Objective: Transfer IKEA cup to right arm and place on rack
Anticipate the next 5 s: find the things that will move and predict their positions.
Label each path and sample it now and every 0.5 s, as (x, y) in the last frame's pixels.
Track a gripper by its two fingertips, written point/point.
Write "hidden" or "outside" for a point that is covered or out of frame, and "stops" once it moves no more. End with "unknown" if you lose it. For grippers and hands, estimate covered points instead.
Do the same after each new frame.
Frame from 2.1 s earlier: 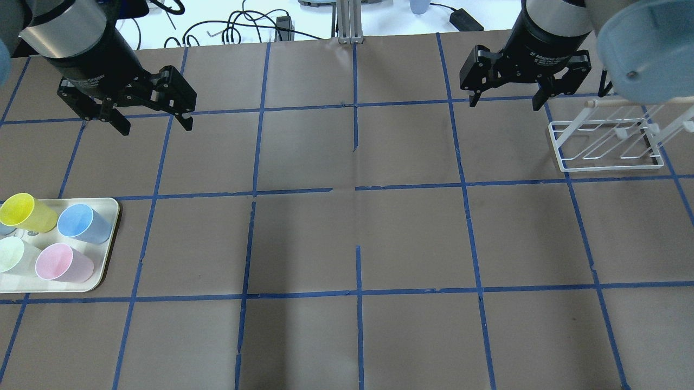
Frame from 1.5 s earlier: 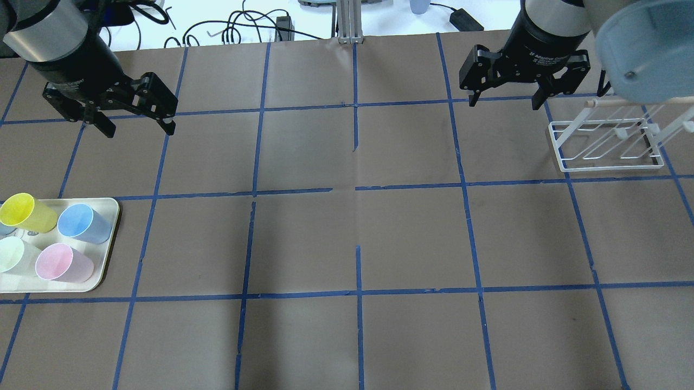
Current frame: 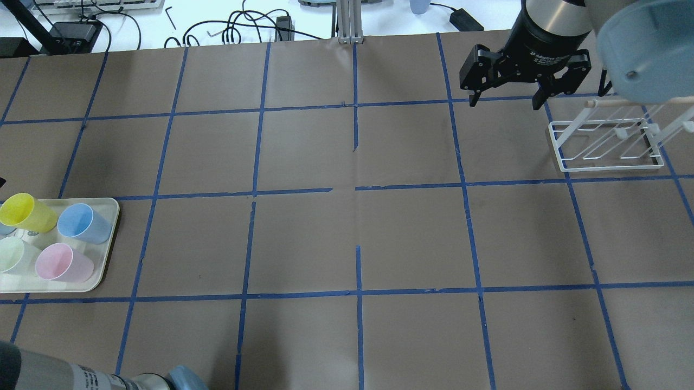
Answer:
yellow plastic cup: (28, 213) (28, 213) (28, 213) (28, 213) (28, 213) (28, 213) (29, 212) (23, 193) (21, 173) (84, 134) (187, 114)
robot's left gripper: outside/(1, 183) outside/(6, 201) outside/(11, 202) outside/(22, 205) (5, 199)/(25, 207) (14, 202)/(26, 207) (19, 204)/(22, 206) (5, 195)/(6, 196) (2, 167)/(3, 167) (69, 133)/(70, 133) (175, 120)/(175, 120)
robot's right gripper: (474, 102)/(532, 105) (474, 101)/(532, 105) (473, 101)/(532, 105) (474, 101)/(532, 105) (473, 101)/(532, 105) (473, 101)/(531, 105) (473, 101)/(531, 105) (473, 101)/(531, 104) (474, 100)/(532, 104) (476, 100)/(534, 104) (482, 89)/(539, 99)

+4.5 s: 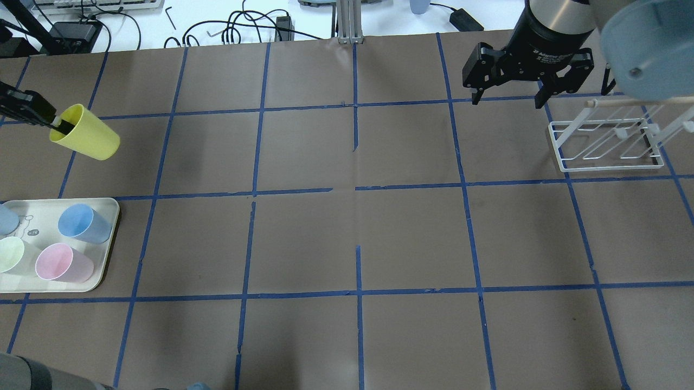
yellow plastic cup: (86, 133) (189, 114) (265, 91) (327, 75) (373, 68) (411, 66) (419, 68) (422, 69) (422, 67) (423, 64) (429, 61)
robot's left gripper: (71, 132)/(72, 132) (177, 120)/(177, 120) (252, 109)/(252, 108) (322, 91)/(322, 90) (378, 85)/(377, 84) (408, 85)/(408, 84) (415, 89)/(415, 88) (416, 89)/(416, 87) (416, 88)/(416, 87) (417, 98)/(408, 66) (404, 94)/(393, 53)
robot's right gripper: (476, 100)/(534, 104) (483, 89)/(539, 99) (508, 60)/(558, 87) (494, 40)/(527, 94) (467, 19)/(486, 90) (450, 14)/(462, 89) (436, 14)/(450, 91) (429, 18)/(444, 96) (421, 30)/(434, 93) (420, 32)/(433, 88) (426, 29)/(438, 84)

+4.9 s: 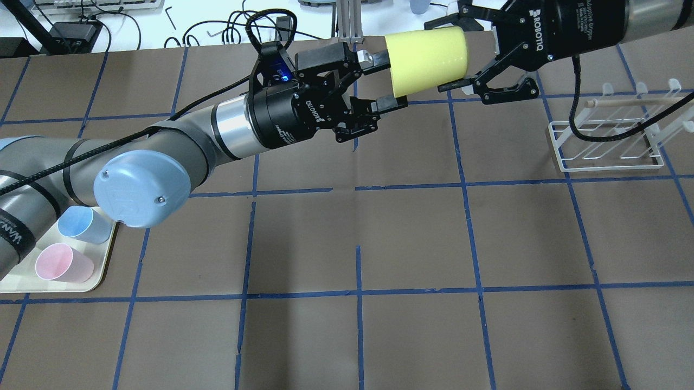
yellow plastic cup: (426, 61) (447, 66) (485, 80) (557, 91) (616, 88) (636, 97) (638, 109) (631, 118) (620, 126) (604, 137) (606, 136)
robot's left gripper: (408, 95)/(398, 56) (375, 93)/(363, 50) (324, 119)/(320, 82) (271, 165)/(290, 142) (204, 171)/(242, 164) (171, 137)/(222, 140) (158, 129)/(213, 133) (156, 124)/(209, 125) (155, 123)/(208, 123) (137, 126)/(192, 128) (133, 129)/(190, 128)
robot's right gripper: (425, 29)/(437, 84) (441, 33)/(459, 85) (478, 56)/(505, 92) (542, 75)/(581, 91) (602, 81)/(647, 80) (623, 89)/(664, 85) (621, 103)/(660, 99) (615, 113)/(652, 109) (605, 120)/(640, 116) (594, 121)/(630, 117) (599, 115)/(648, 111)

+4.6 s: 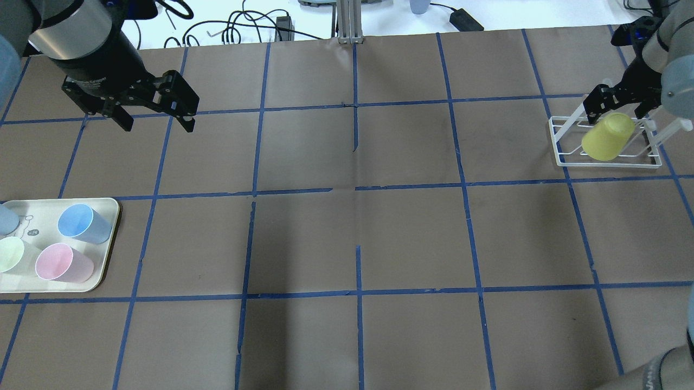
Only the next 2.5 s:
robot's right gripper: (592, 120)/(634, 115) (606, 112)/(657, 107) (605, 101)/(666, 94) (514, 105)/(576, 102) (466, 102)/(527, 103) (465, 101)/(526, 102)

